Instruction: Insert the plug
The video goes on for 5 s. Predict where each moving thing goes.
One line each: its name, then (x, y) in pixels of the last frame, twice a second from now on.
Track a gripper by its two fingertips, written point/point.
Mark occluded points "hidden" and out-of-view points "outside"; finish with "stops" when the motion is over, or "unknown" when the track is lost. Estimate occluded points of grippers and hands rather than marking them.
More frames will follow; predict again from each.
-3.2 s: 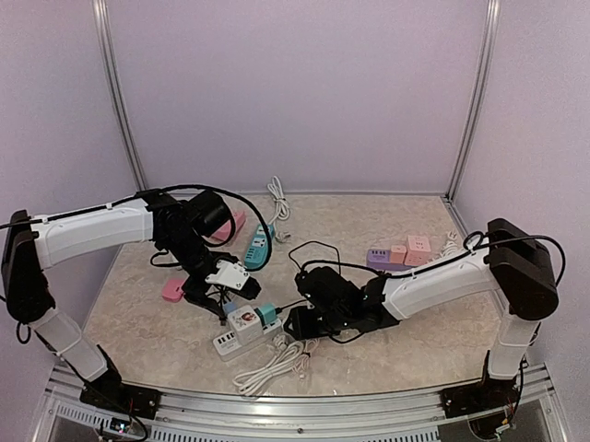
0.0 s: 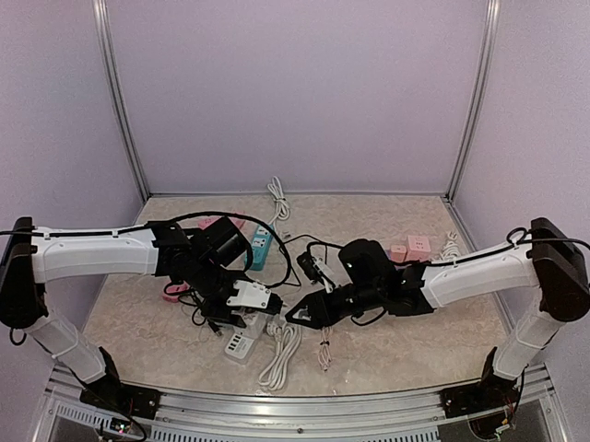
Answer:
white charger plug: (291, 316) (284, 317) (280, 309) (274, 306) (271, 307) (274, 315) (270, 315) (264, 314) (276, 303) (283, 309) (288, 322)
robot's left gripper: (249, 305)/(243, 326) (246, 300)/(239, 327) (263, 283)/(252, 316) (271, 296)/(262, 320) (270, 301)/(266, 311) (268, 310)/(264, 321) (267, 312)/(263, 323) (262, 311)/(257, 322) (261, 282)/(247, 318) (209, 270)/(196, 311) (247, 286)/(225, 324)
robot's right gripper: (288, 318)/(297, 314) (283, 320)/(291, 322) (279, 310)/(287, 313) (269, 304)/(276, 307) (268, 305)/(276, 308) (282, 327)/(297, 305) (273, 326)/(284, 304) (268, 323)/(274, 311) (279, 309)/(286, 301) (297, 316)/(303, 309) (298, 333)/(302, 325)

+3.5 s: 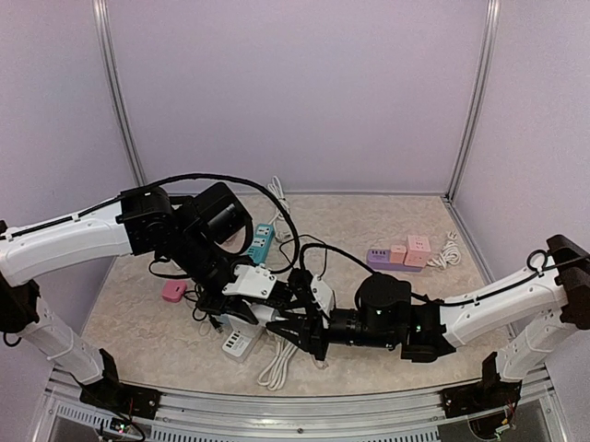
white charger plug: (264, 314) (277, 303) (283, 310) (288, 323) (288, 328) (284, 327) (279, 327) stops
robot's left gripper: (262, 311)/(257, 322) (261, 282)/(247, 318) (209, 270)/(196, 311) (247, 286)/(225, 324) (254, 303)/(238, 327) (254, 308)/(242, 328) (257, 309)/(244, 329) stops
robot's right gripper: (268, 323)/(274, 311) (279, 309)/(286, 301) (297, 316)/(303, 309) (298, 333)/(302, 325) (290, 335)/(294, 327) (285, 336)/(289, 328) stops

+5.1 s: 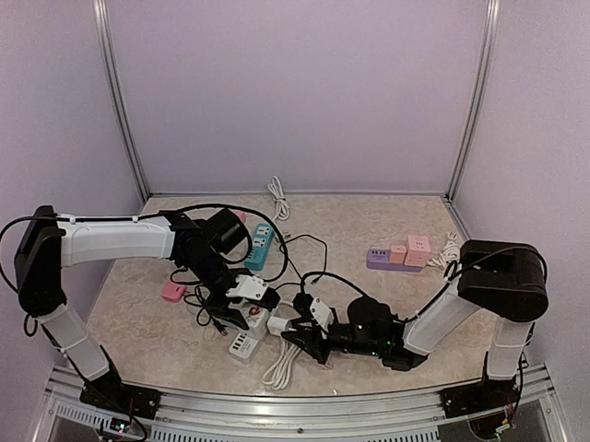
white power strip with cube adapter: (251, 332) (247, 329) (244, 329) (241, 331) stops
white charger plug: (278, 326) (272, 323) (267, 322) (262, 324) (259, 327) (262, 326) (263, 325) (264, 325) (264, 325) stops
robot's left gripper: (259, 310)/(247, 330) (255, 308)/(244, 327) (254, 308)/(243, 329) (263, 315)/(243, 346) (262, 313)/(237, 347) (240, 300)/(224, 331) (240, 299)/(232, 325) (241, 302)/(234, 323) (243, 301)/(234, 328) (235, 294)/(224, 330) (180, 249)/(196, 286)
robot's right gripper: (282, 335)/(286, 327) (272, 331)/(276, 323) (273, 330)/(276, 321) (270, 323)/(284, 299) (279, 311)/(297, 287) (268, 249)/(281, 247) (248, 284)/(254, 283) (248, 287)/(249, 287) (248, 291)/(254, 291) (256, 264)/(270, 260) (289, 256)/(308, 251)

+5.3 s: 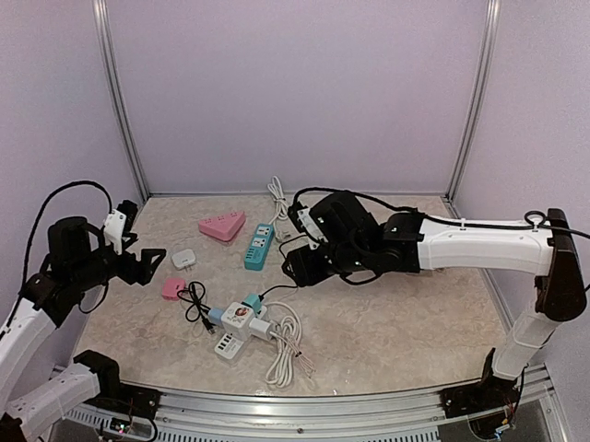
white power strip with cube adapter: (240, 331) (240, 331) (240, 331) (243, 330) (267, 323) (313, 310) (336, 308) stops
white charger plug: (261, 329) (261, 329) (261, 329) (264, 328) (289, 324) (334, 317) (356, 315) stops
robot's left gripper: (137, 237)/(165, 252) (116, 245)/(143, 247) (117, 243)/(144, 245) (119, 243)/(145, 245) (117, 243)/(143, 244) (117, 243)/(143, 244) (117, 243)/(143, 244) (118, 244)/(143, 245) (128, 215)/(153, 221) (224, 207)/(250, 219) (247, 240)/(272, 252)
robot's right gripper: (283, 270)/(303, 261) (217, 319)/(237, 290) (221, 320)/(238, 291) (225, 324)/(239, 299) (256, 314)/(271, 294) (313, 302)/(332, 286) (329, 304)/(352, 287) (317, 282)/(341, 266) (332, 272)/(345, 267) (345, 267)/(369, 259) (350, 271)/(376, 263)

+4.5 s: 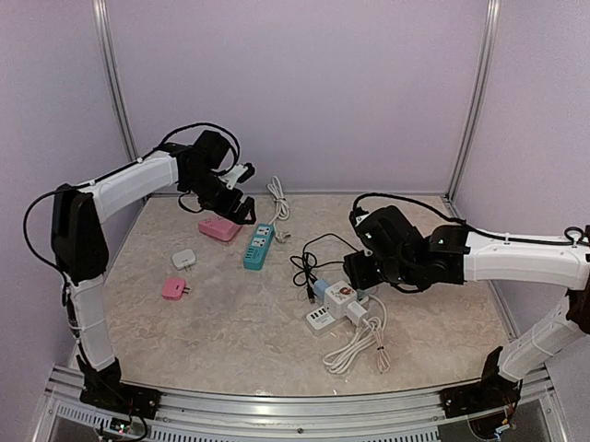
teal power strip: (259, 247) (259, 247) (253, 253) (237, 282) (232, 314) (229, 330) stops
pink square plug adapter: (174, 289) (174, 289) (174, 289) (174, 289) (174, 289) (174, 289) (174, 289) (175, 289) (178, 293) (185, 272) (195, 258)
robot's left gripper: (227, 211)/(253, 222) (247, 241)/(272, 254) (247, 253)/(259, 260) (220, 293)/(228, 305) (221, 322)/(222, 344) (192, 286)/(190, 317) (166, 275)/(161, 301) (173, 280)/(165, 302) (179, 286)/(170, 305) (186, 271)/(176, 293) (205, 234)/(192, 264)
robot's right gripper: (345, 267)/(370, 259) (350, 272)/(376, 263) (351, 273)/(377, 265) (356, 266)/(381, 260) (334, 271)/(361, 262) (325, 269)/(353, 257) (310, 267)/(338, 254) (302, 270)/(331, 255) (301, 275)/(330, 259) (301, 262)/(331, 251) (252, 232)/(272, 231)

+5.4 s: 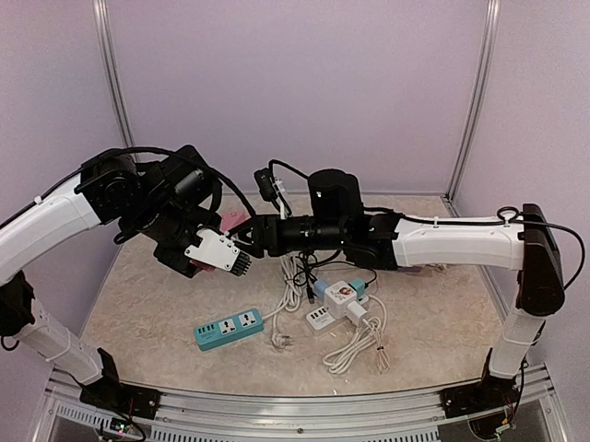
pink square plug adapter: (206, 258) (207, 255) (210, 256) (211, 233) (208, 227) (208, 241) (211, 263) (212, 267) (221, 239) (221, 218) (222, 226)
robot's left gripper: (215, 236)/(200, 267) (216, 232)/(201, 264) (215, 215)/(200, 263) (194, 220)/(187, 256) (201, 238)/(199, 247) (198, 246)/(197, 252) (202, 273)/(201, 279) (198, 279)/(197, 286) (183, 223)/(177, 260) (209, 225)/(206, 242) (210, 228)/(209, 234)
robot's right gripper: (224, 238)/(238, 237) (214, 243)/(219, 242) (217, 245)/(220, 245) (222, 229)/(224, 226) (217, 225)/(219, 221) (211, 247)/(223, 225) (226, 272)/(237, 250) (219, 274)/(220, 271) (233, 245)/(234, 240) (231, 227)/(232, 222) (228, 237)/(235, 216)

